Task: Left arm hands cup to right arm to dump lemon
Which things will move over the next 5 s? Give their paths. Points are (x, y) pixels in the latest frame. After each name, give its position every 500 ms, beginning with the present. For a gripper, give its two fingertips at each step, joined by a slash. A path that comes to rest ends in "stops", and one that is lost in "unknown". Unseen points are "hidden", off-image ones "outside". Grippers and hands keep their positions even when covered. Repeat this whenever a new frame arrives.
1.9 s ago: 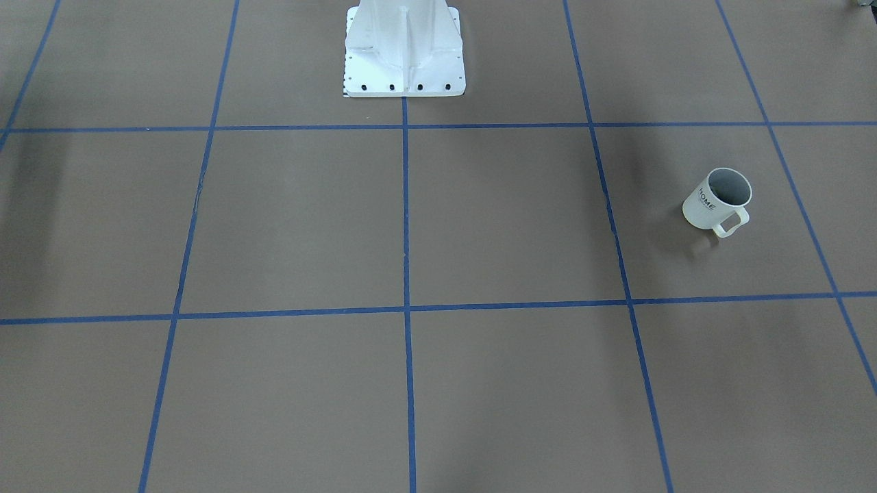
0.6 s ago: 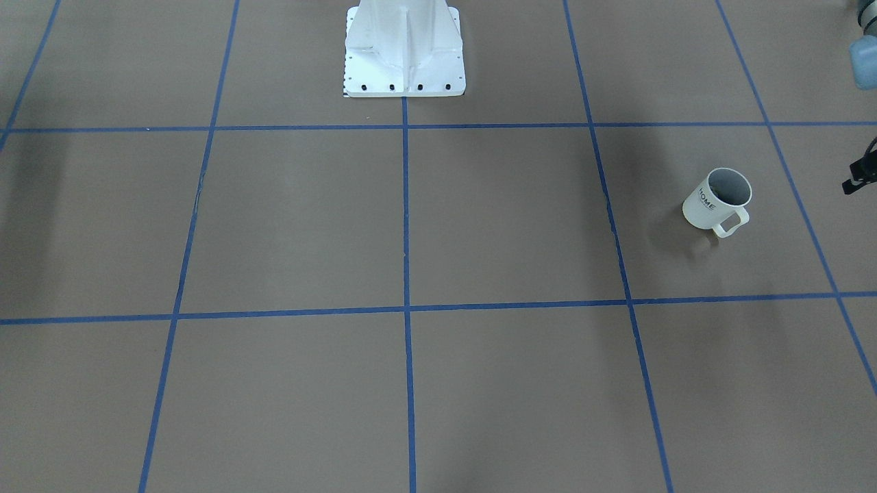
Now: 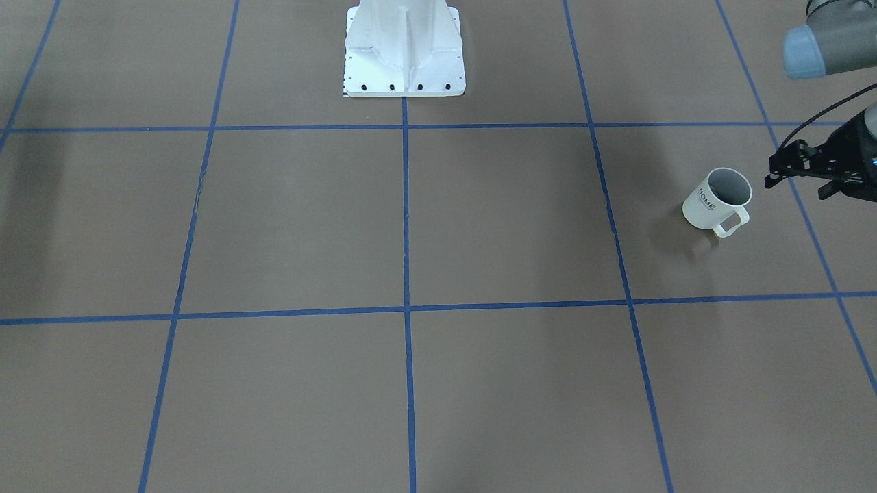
white mug: (717, 201) (717, 201) (717, 201) (717, 201) (717, 201) (716, 202) (707, 208) (646, 220) (562, 227) (512, 234) (463, 241)
yellow-green lemon: hidden hidden hidden hidden hidden hidden hidden hidden (556, 222) (507, 231) (459, 240)
robot's left gripper: (815, 197)/(766, 186) (792, 197)/(744, 187) (783, 196)/(737, 187) (761, 197)/(717, 187) (743, 197)/(716, 191) (730, 199)/(728, 198) (736, 199)/(734, 199) (674, 207)/(672, 207) (579, 210)/(577, 211) (515, 216)/(513, 217) (464, 219)/(462, 220)
robot's right gripper: outside outside outside outside outside outside outside outside outside (117, 277)/(49, 304) (263, 237)/(204, 263)

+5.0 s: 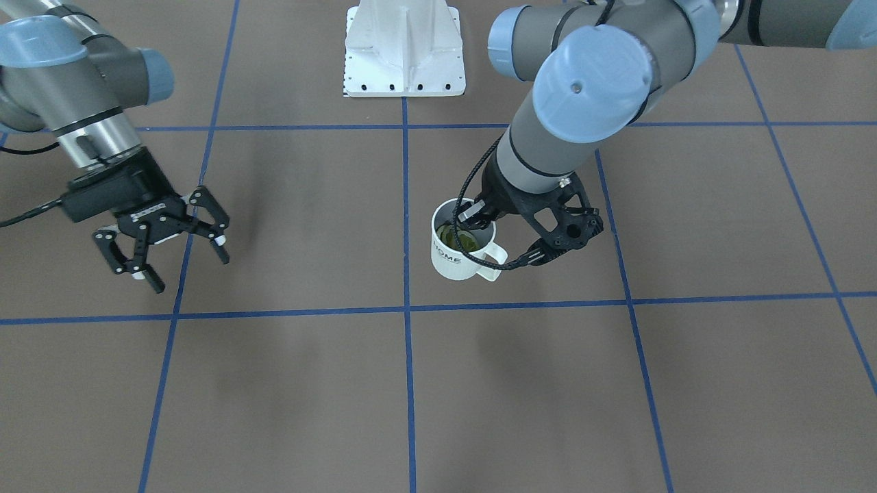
white mug: (463, 241) (424, 232) (409, 220) (397, 206) (386, 194) (382, 191) (379, 186) (377, 180) (374, 174) stops
yellow-green lemon: (459, 240) (420, 233) (405, 221) (394, 208) (383, 195) (379, 193) (377, 187) (375, 182) (373, 176) stops
robot's left gripper: (465, 219)/(463, 220) (440, 209)/(438, 210) (418, 186)/(416, 188) (404, 171)/(402, 173) (399, 168)/(397, 169) (395, 165)/(393, 166) (394, 163)/(392, 164) (392, 157)/(390, 158) (389, 149)/(387, 151) stops
robot's right gripper: (263, 238)/(204, 264) (351, 189)/(297, 210) (384, 174)/(332, 193) (394, 175)/(340, 193) stops

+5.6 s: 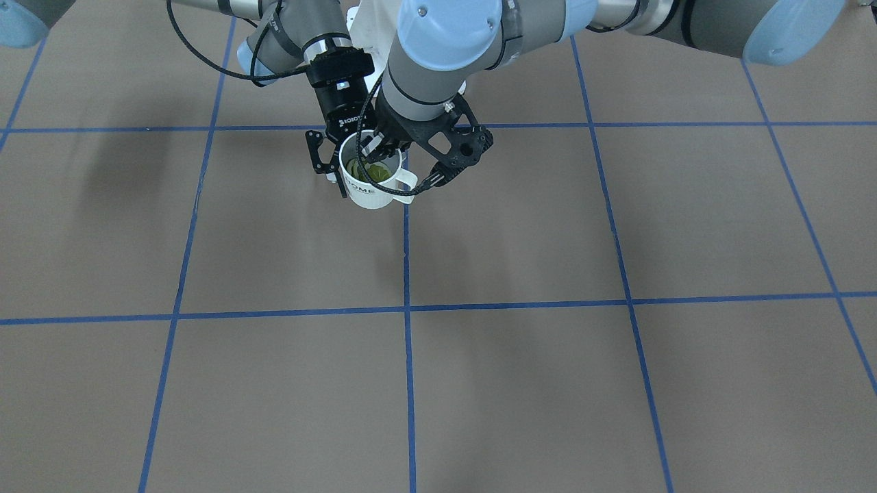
white mug: (371, 171) (353, 176) (335, 181) (316, 186) (188, 202) (103, 216) (57, 229) (11, 241) hidden hidden hidden
yellow-green lemon: (370, 173) (351, 177) (331, 182) (312, 187) (183, 203) hidden hidden hidden hidden hidden hidden
robot's left gripper: (386, 145)/(384, 147) (395, 135)/(373, 150) (427, 113)/(376, 145) (456, 135)/(406, 167) (465, 147)/(416, 179) (465, 151)/(415, 183) (463, 155)/(415, 188) (461, 155)/(413, 188) stops
robot's right gripper: (395, 178)/(343, 193) (393, 180)/(344, 193) (392, 179)/(342, 193) (350, 193)/(298, 208) (233, 206)/(181, 222) (106, 224)/(51, 239) (25, 230)/outside outside outside outside outside

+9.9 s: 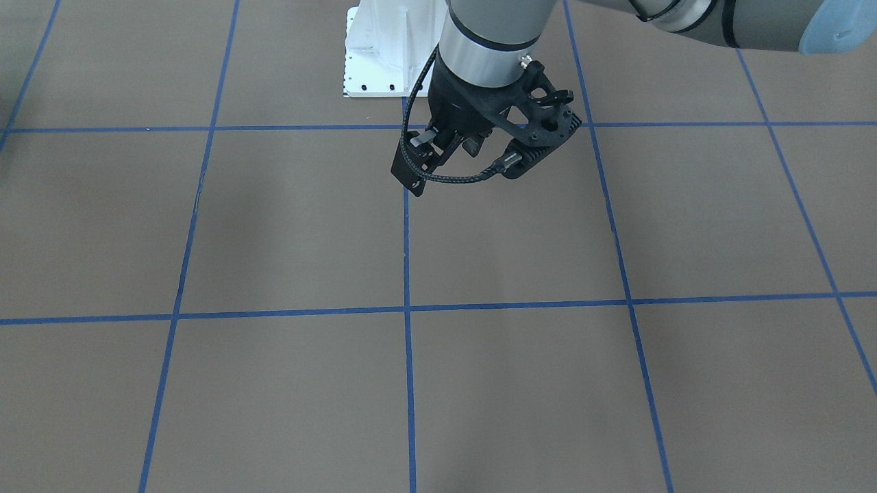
white mug: hidden hidden (37, 236) (145, 245) (236, 244) (299, 226) (341, 209) (355, 194) (362, 189) stops
robot's left gripper: (467, 148)/(415, 183) (466, 148)/(413, 181) (465, 152)/(410, 184) (438, 142)/(378, 171) (414, 151)/(353, 181) (395, 145)/(335, 171) (385, 148)/(337, 169) (382, 149)/(342, 167) (385, 150)/(346, 167) (397, 146)/(361, 162) (391, 142)/(359, 156)
robot's right gripper: outside outside outside/(15, 259) (145, 270)/(118, 279) (274, 255)/(225, 260) (334, 245)/(281, 245) (367, 221)/(314, 222) (378, 204)/(326, 207) (385, 199)/(333, 202) stops

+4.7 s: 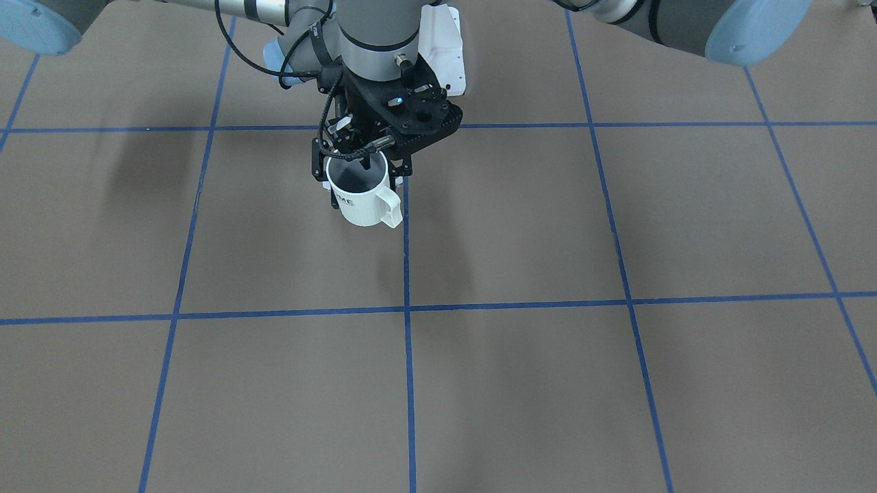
white mug: (362, 189) (362, 189) (362, 189) (361, 188) (360, 188) (360, 186) (370, 186) (395, 189) (419, 192) (543, 206) (636, 216)
robot's left gripper: (395, 144)/(362, 160) (387, 143)/(362, 155) (386, 144)/(363, 155) (386, 146)/(364, 156) (385, 148)/(367, 157) (377, 152)/(375, 153) (377, 151)/(376, 152) (385, 152)/(384, 153) (475, 162)/(473, 163) (595, 183)/(593, 184) (694, 195)/(692, 195)
robot's right gripper: (385, 201)/(332, 203) (385, 201)/(332, 203) (384, 200)/(332, 203) (383, 200)/(330, 203) (383, 199)/(331, 202) (385, 197)/(333, 201) (389, 191)/(331, 195) (384, 185)/(327, 190) (359, 197)/(303, 202) (306, 246)/(249, 253) (195, 287)/(134, 297)

